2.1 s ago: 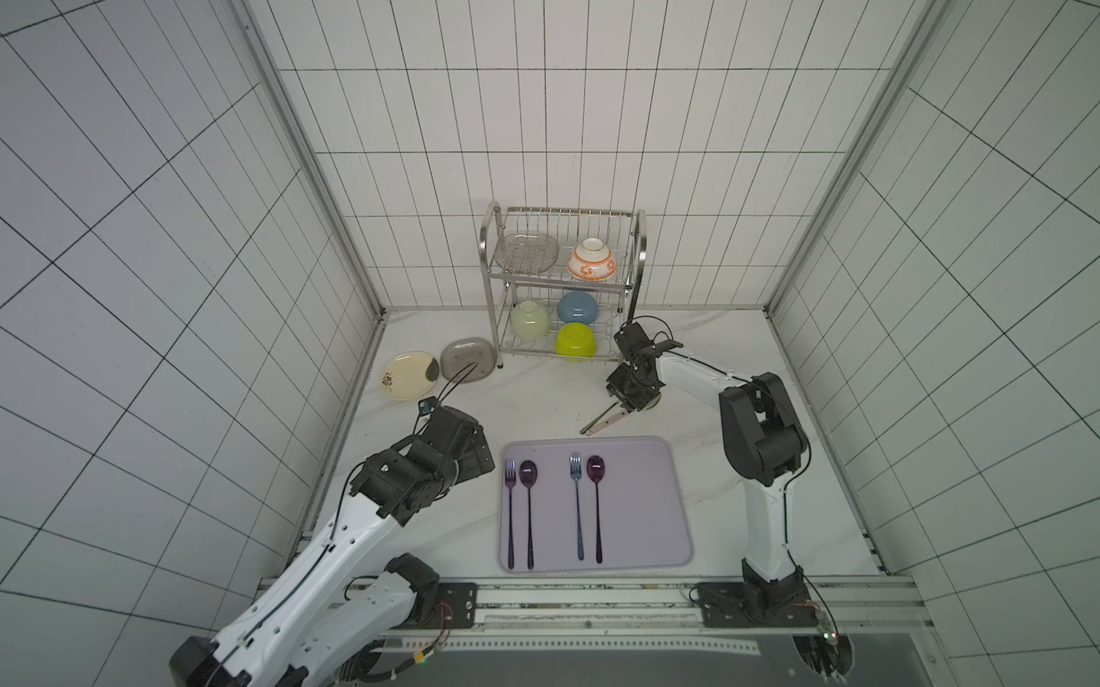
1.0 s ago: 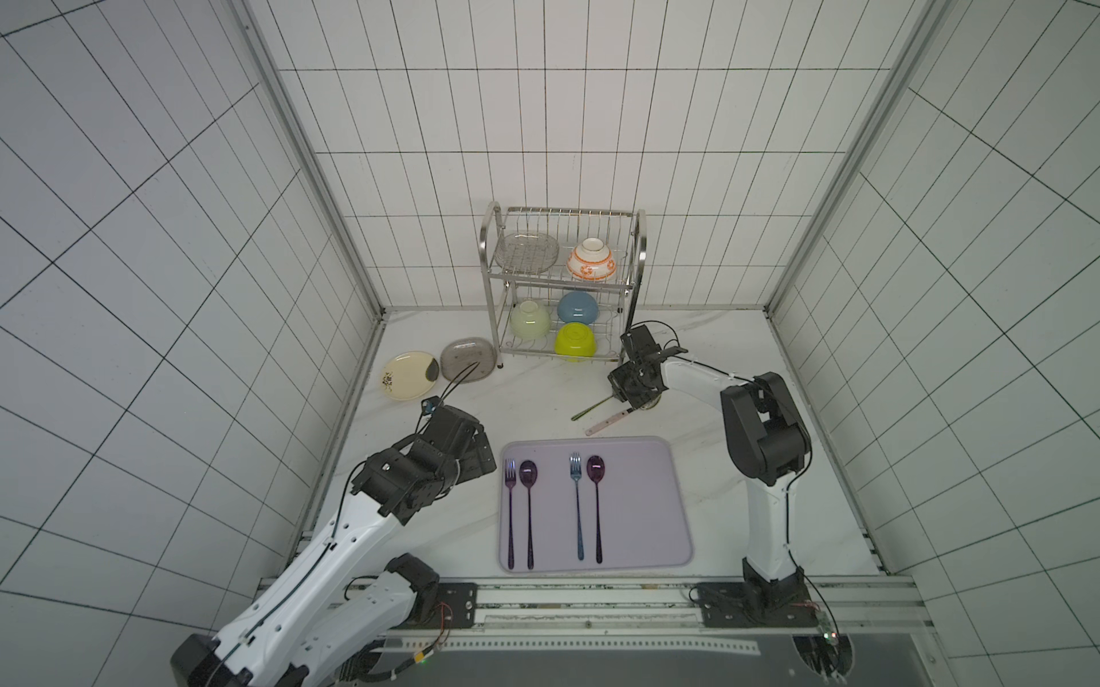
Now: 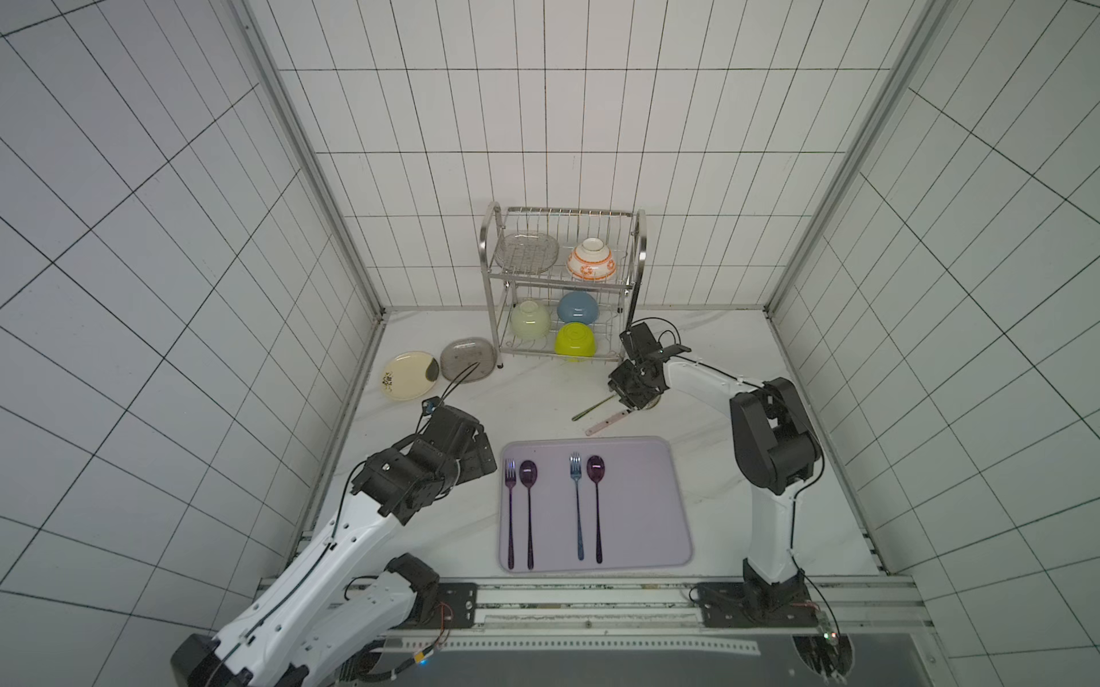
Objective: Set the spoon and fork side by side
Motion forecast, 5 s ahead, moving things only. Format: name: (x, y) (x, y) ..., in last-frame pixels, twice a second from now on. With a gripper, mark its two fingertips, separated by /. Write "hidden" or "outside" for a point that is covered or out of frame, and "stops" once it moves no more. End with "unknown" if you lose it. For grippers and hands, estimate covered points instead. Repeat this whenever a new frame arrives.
iridescent metal fork: (605, 402) (605, 400) (612, 405) (617, 407) (622, 409) (627, 409) (632, 403) (639, 392) stops
pink-handled spoon: (626, 414) (626, 414) (626, 414) (626, 414) (626, 414) (628, 413) (645, 406) (679, 403) stops
right gripper: (617, 392)/(627, 402) (598, 393)/(608, 404) (617, 393)/(627, 404) (621, 401)/(631, 412) (625, 408)/(635, 421) (629, 410)/(639, 424) (643, 401)/(652, 413) (672, 398)/(681, 408) (656, 394)/(666, 404) (640, 390)/(652, 399) (635, 384)/(647, 392)

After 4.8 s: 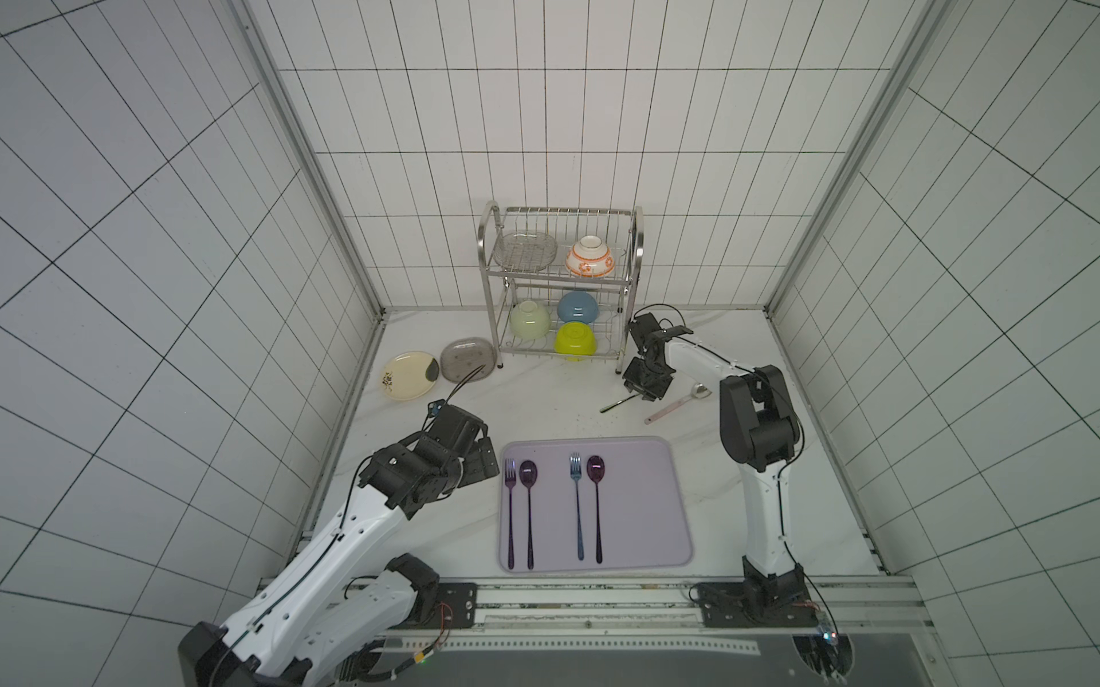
right gripper: (631, 388)/(643, 397) (642, 377)/(653, 386) (654, 366)/(664, 375) (665, 362)/(674, 370) (675, 384)/(685, 394) (652, 381)/(666, 389) (638, 384)/(653, 389) (645, 393)/(660, 396) (654, 397)/(668, 402) stops

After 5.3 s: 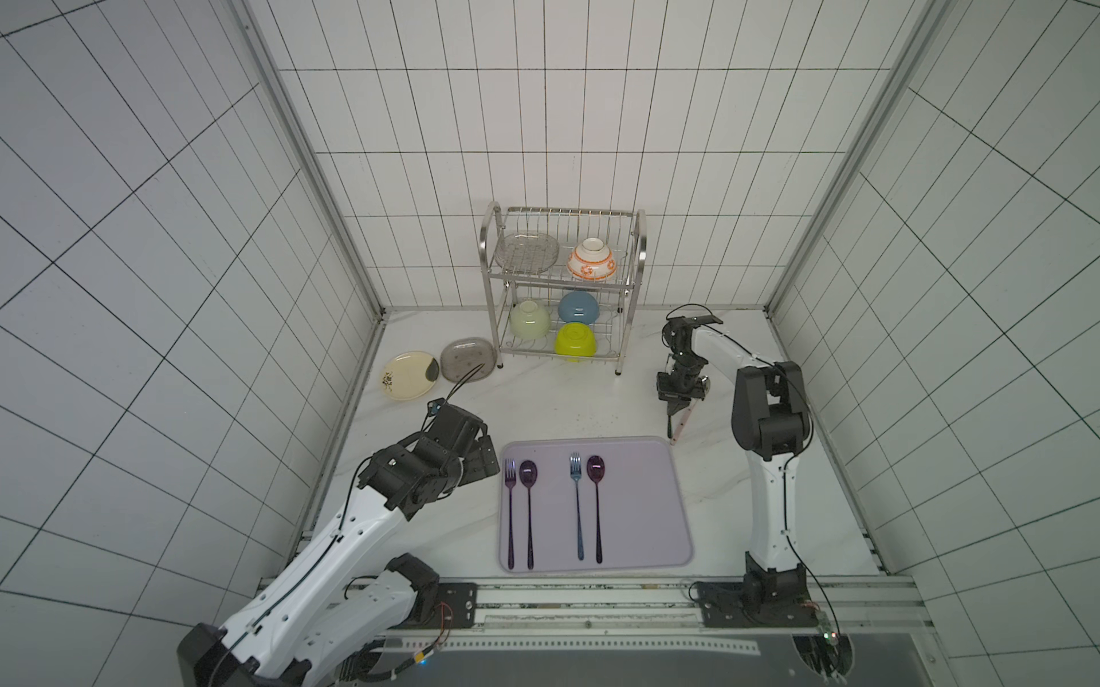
iridescent metal fork: (669, 398) (672, 402) (672, 402) (673, 402) (675, 403) (683, 409) (681, 441) (656, 483) (639, 498) stops
right gripper: (667, 407)/(681, 409) (676, 409)/(689, 410) (669, 390)/(682, 392) (670, 395)/(680, 395) (672, 395)/(680, 395) (679, 399)/(685, 399) (676, 429)/(683, 429) (652, 471)/(659, 471) (634, 488)/(642, 488) (637, 495)/(647, 495) (646, 473)/(661, 474)

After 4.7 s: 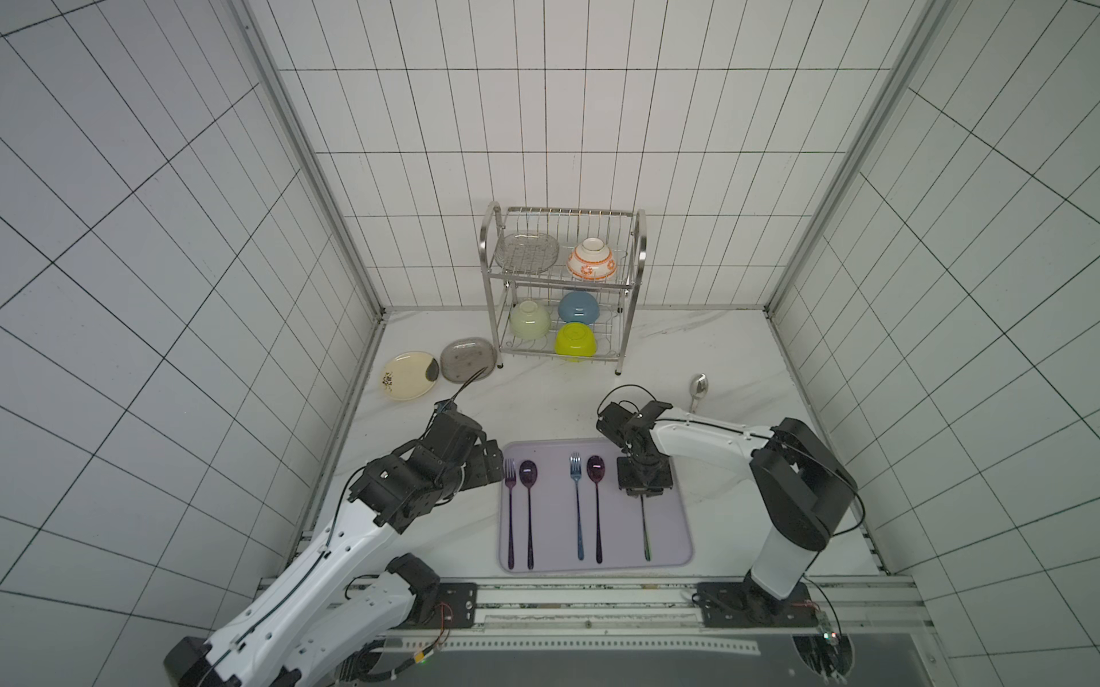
pink-handled spoon: (693, 407) (693, 407) (693, 407) (693, 407) (701, 419) (682, 474) (671, 487) (663, 495) stops
left gripper: (481, 467)/(497, 464) (481, 467)/(497, 464) (488, 467)/(505, 464) (488, 467)/(505, 464) (481, 467)/(498, 464) (467, 457)/(485, 452) (469, 457)/(486, 452) (470, 457)/(487, 452) (471, 457)/(488, 452) (472, 455)/(489, 450) (474, 420)/(490, 415)
right gripper: (634, 496)/(650, 496) (653, 457)/(669, 459) (691, 410)/(705, 416) (687, 416)/(699, 419) (696, 428)/(705, 429) (679, 483)/(687, 483) (668, 498)/(677, 498) (661, 508)/(671, 508) (659, 511)/(673, 511) (651, 492)/(667, 494) (687, 420)/(699, 416)

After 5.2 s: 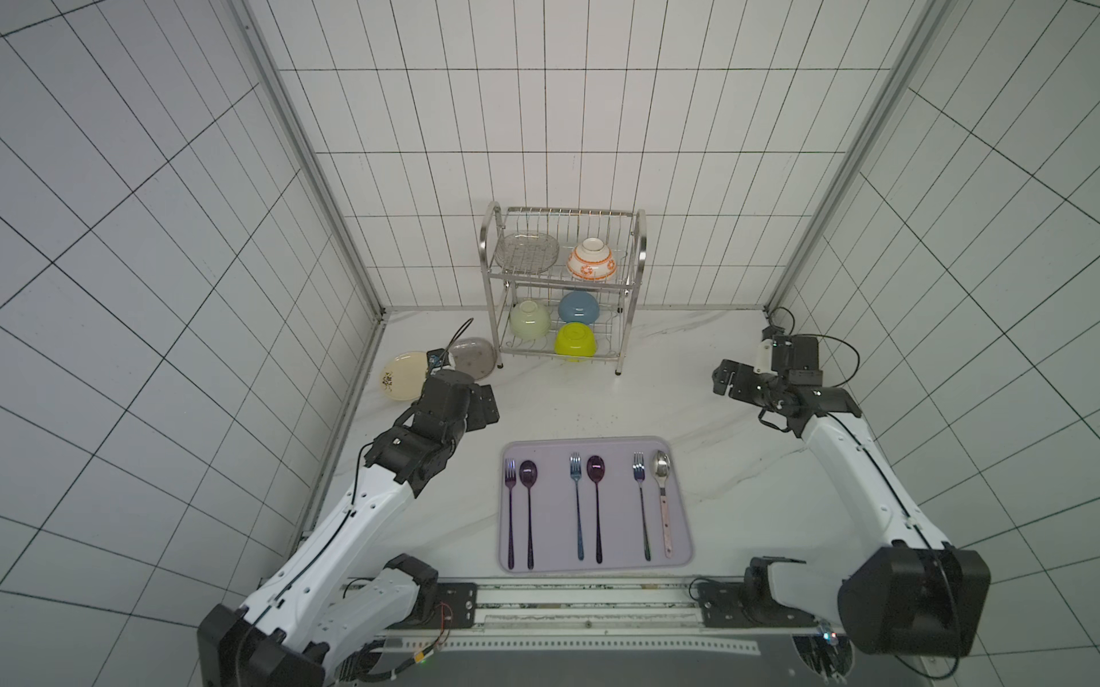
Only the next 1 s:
left gripper: (474, 398)/(490, 393) (428, 397)/(443, 390) (431, 392)/(451, 386)
right gripper: (715, 381)/(724, 371) (717, 412)/(725, 398) (714, 415)/(722, 398)

